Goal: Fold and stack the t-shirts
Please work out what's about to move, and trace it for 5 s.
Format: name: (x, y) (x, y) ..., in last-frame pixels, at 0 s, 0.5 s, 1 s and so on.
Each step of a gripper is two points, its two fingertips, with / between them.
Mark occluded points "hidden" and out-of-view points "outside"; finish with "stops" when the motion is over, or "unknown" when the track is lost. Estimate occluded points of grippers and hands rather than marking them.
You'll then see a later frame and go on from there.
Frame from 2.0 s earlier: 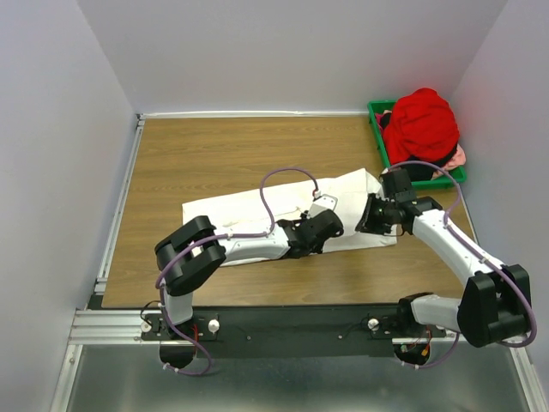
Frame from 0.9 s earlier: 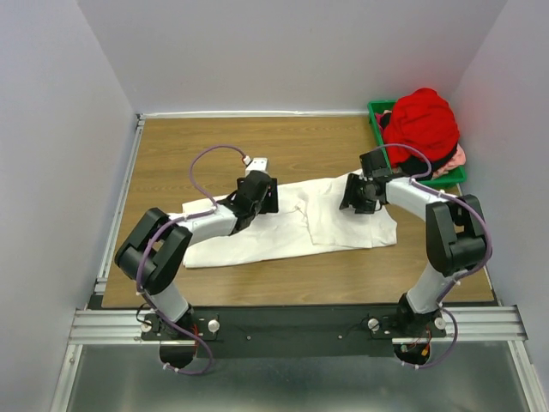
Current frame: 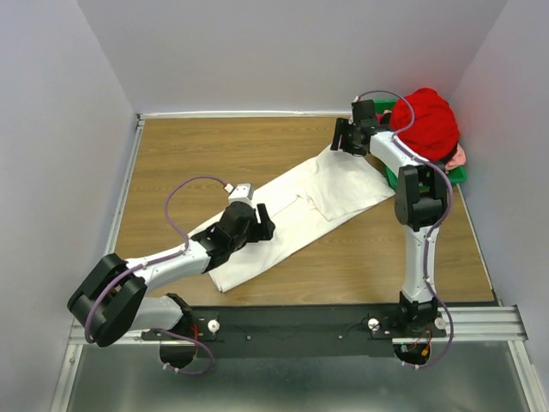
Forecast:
white t-shirt with red Coca-Cola print: (293, 215) (293, 215) (289, 211) (293, 197) (293, 197) (296, 200) (303, 203) stops
robot's left gripper: (255, 226)/(273, 225) (240, 235)/(260, 232) (240, 240)/(259, 238) (256, 239)/(275, 239) (251, 241)/(270, 239) (272, 252)/(291, 254) (300, 263)/(317, 269) (308, 261)/(325, 268) (276, 250)/(295, 254) (259, 264)/(276, 266) (257, 270)/(272, 272)
robot's right gripper: (330, 149)/(347, 152) (320, 178)/(337, 180) (314, 177)/(331, 179) (299, 152)/(317, 154) (304, 159)/(322, 159) (309, 172)/(327, 172) (305, 161)/(324, 161) (308, 167)/(327, 166) (319, 199)/(340, 199) (332, 247)/(350, 250) (331, 281)/(346, 283)

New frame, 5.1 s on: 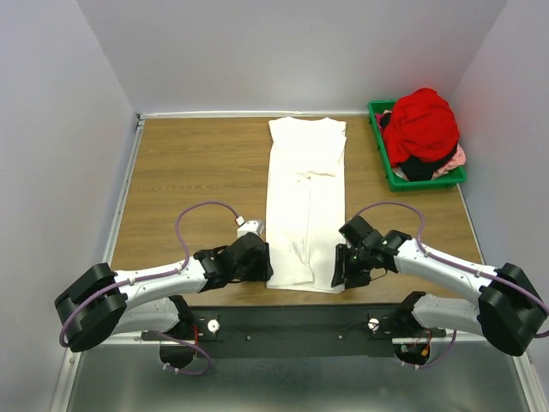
white t-shirt with red Coca-Cola print: (306, 205) (306, 205) (306, 205) (306, 205) (306, 198) (306, 188) (307, 179) (310, 172) stops
robot's left gripper: (258, 271)/(272, 272) (262, 273)/(272, 274) (266, 279)/(271, 279) (270, 281)/(270, 281) (272, 269)/(272, 269) (272, 242)/(272, 242) (278, 213)/(278, 213) (285, 185)/(285, 185) (278, 184)/(278, 184) (268, 171)/(281, 169) (267, 188)/(280, 188)
robot's right gripper: (333, 284)/(345, 286) (341, 286)/(341, 287) (341, 287)/(341, 287) (341, 287)/(341, 287) (338, 268)/(338, 268) (341, 237)/(341, 237) (340, 209)/(340, 209) (345, 184)/(345, 184) (344, 174)/(344, 174) (331, 164)/(354, 166) (335, 169)/(359, 172)

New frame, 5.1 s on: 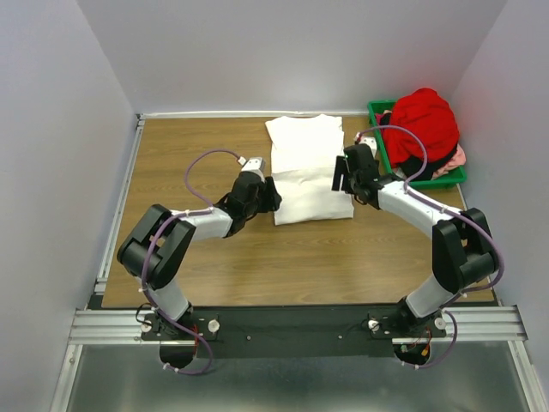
white t-shirt with red Coca-Cola print: (310, 170) (310, 170) (310, 170) (310, 170) (310, 170) (311, 173) (312, 184) (309, 197) (309, 201) (310, 197) (311, 189)
robot's left gripper: (268, 198)/(281, 198) (271, 210)/(284, 211) (271, 215)/(284, 215) (270, 221)/(282, 220) (277, 223)/(280, 222) (275, 223)/(275, 223) (274, 230)/(274, 230) (269, 241)/(269, 241) (271, 231)/(271, 231) (270, 208)/(270, 208) (267, 189)/(267, 189)
robot's right gripper: (337, 182)/(359, 184) (346, 206)/(360, 208) (348, 214)/(355, 215) (349, 214)/(352, 215) (349, 214)/(352, 215) (351, 219)/(351, 219) (355, 224)/(355, 224) (361, 223)/(361, 223) (364, 209)/(364, 209) (359, 181)/(359, 181) (349, 158)/(349, 158)

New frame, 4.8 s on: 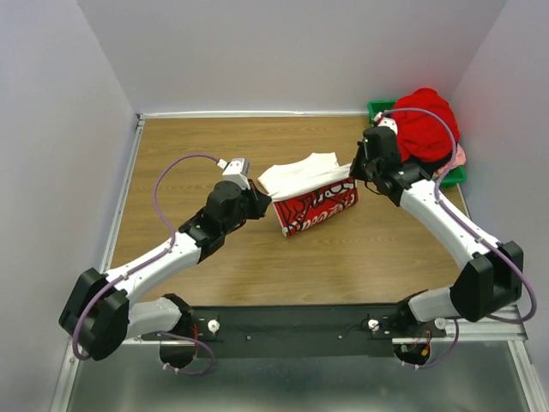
white t-shirt with red Coca-Cola print: (311, 192) (312, 185) (315, 178) (314, 168) (314, 167) (314, 167) (314, 167) (315, 167) (315, 166) (254, 151) (200, 142)
robot's left gripper: (270, 197)/(270, 197) (266, 180)/(266, 180) (271, 168)/(271, 168) (258, 144)/(275, 143) (261, 167)/(277, 167) (275, 177)/(288, 176) (277, 175)/(291, 173) (285, 175)/(293, 173) (284, 171)/(284, 171) (224, 154)/(224, 154) (168, 143)/(168, 143)
robot's right gripper: (354, 166)/(354, 166) (342, 148)/(342, 148) (346, 147)/(346, 147) (333, 131)/(355, 134) (326, 141)/(348, 143) (317, 169)/(337, 171) (316, 171)/(336, 173) (316, 172)/(336, 174) (318, 173)/(339, 174) (326, 154)/(348, 156) (328, 154)/(352, 155)

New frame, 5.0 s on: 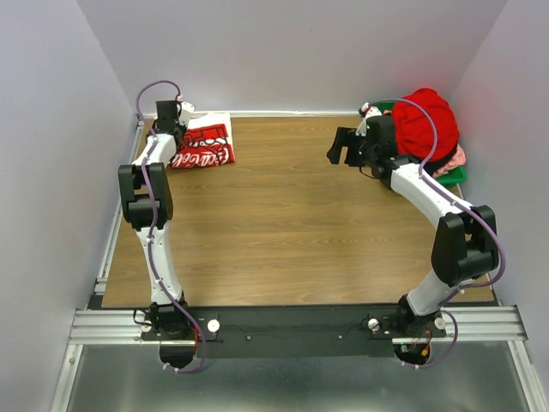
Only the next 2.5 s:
white t-shirt with red Coca-Cola print: (200, 142) (186, 142) (178, 142) (173, 144) stops
robot's left gripper: (167, 143)/(167, 143) (152, 147)/(152, 147) (144, 146)/(144, 146) (121, 134)/(137, 137) (189, 113)/(208, 117) (263, 144)/(280, 151)
robot's right gripper: (329, 154)/(352, 155) (329, 155)/(352, 156) (328, 155)/(351, 156) (328, 155)/(351, 156) (333, 154)/(358, 155) (343, 165)/(368, 167)

